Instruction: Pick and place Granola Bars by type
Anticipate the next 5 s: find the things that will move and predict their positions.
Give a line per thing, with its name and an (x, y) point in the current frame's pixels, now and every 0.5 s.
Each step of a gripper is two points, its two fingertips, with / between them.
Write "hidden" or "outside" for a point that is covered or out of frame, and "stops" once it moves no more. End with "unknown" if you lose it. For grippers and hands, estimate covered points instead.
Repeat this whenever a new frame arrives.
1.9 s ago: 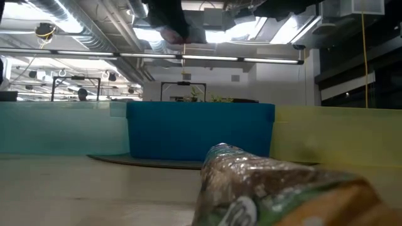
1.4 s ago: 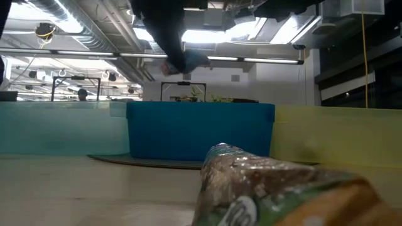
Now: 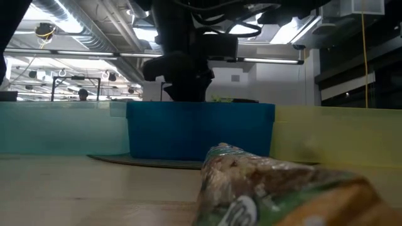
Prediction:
robot's left gripper: (201, 126)/(200, 127) (202, 125)/(198, 128) (204, 123)/(198, 129) (201, 87)/(200, 91) (193, 21)/(196, 14) outside outside (114, 26)/(114, 26) (109, 47)/(109, 47) (110, 73)/(110, 73) (113, 60)/(113, 60)
robot's right gripper: (261, 20)/(258, 23) (262, 21)/(258, 24) (262, 22)/(259, 25) (265, 27)/(262, 30) (275, 15)/(268, 17) (276, 8)/(270, 10) outside/(274, 3) stops

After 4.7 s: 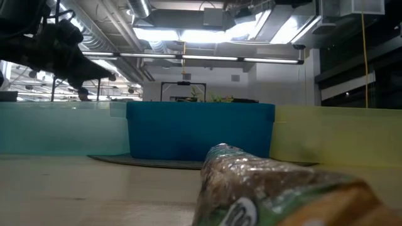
granola bar in orange, green and blue wrapper: (283, 191) (283, 191) (283, 191) (283, 191) (283, 191) (283, 191) (283, 191) (299, 193) (179, 110) (178, 11) (196, 21)
robot's left gripper: (111, 76)/(111, 76) (112, 50)/(112, 50) (112, 58)/(112, 58) stops
robot's right gripper: (282, 1)/(275, 5) (282, 1)/(275, 5) (283, 3)/(276, 7) (300, 11)/(283, 12) (291, 34)/(235, 29) (280, 148)/(202, 116) (284, 214)/(194, 180) (268, 205)/(229, 193) (206, 122)/(196, 119) (176, 18)/(173, 19) (216, 33)/(214, 34)

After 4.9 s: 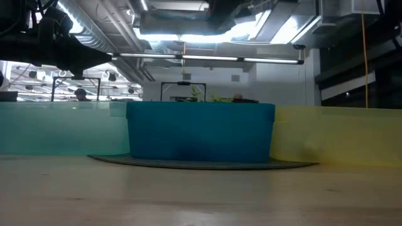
granola bar in orange, green and blue wrapper: (185, 22) (241, 17) (288, 17) (302, 39) (316, 89) (319, 106) hidden hidden hidden hidden hidden
robot's right gripper: (213, 37)/(212, 38) (263, 34)/(261, 35) (308, 16)/(308, 17) (320, 40)/(320, 40) (326, 93)/(326, 93) (319, 118)/(319, 117) (318, 136)/(318, 135) (316, 141)/(316, 141) (315, 138)/(314, 138) (262, 18)/(259, 22) outside

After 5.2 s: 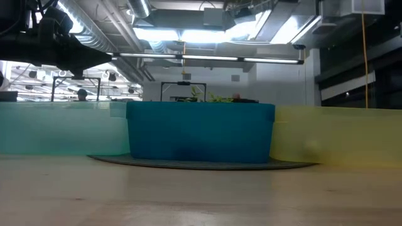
robot's left gripper: (112, 59)/(112, 58) (112, 59)/(112, 58) (112, 58)/(112, 58) (112, 58)/(112, 58) (112, 58)/(112, 58) (112, 58)/(112, 58) (112, 58)/(112, 58) (111, 57)/(111, 57) (106, 54)/(106, 54) (105, 51)/(105, 51) (105, 51)/(105, 51)
robot's right gripper: outside outside outside (331, 27)/(331, 27) (318, 58)/(318, 58) (318, 62)/(318, 62) stops

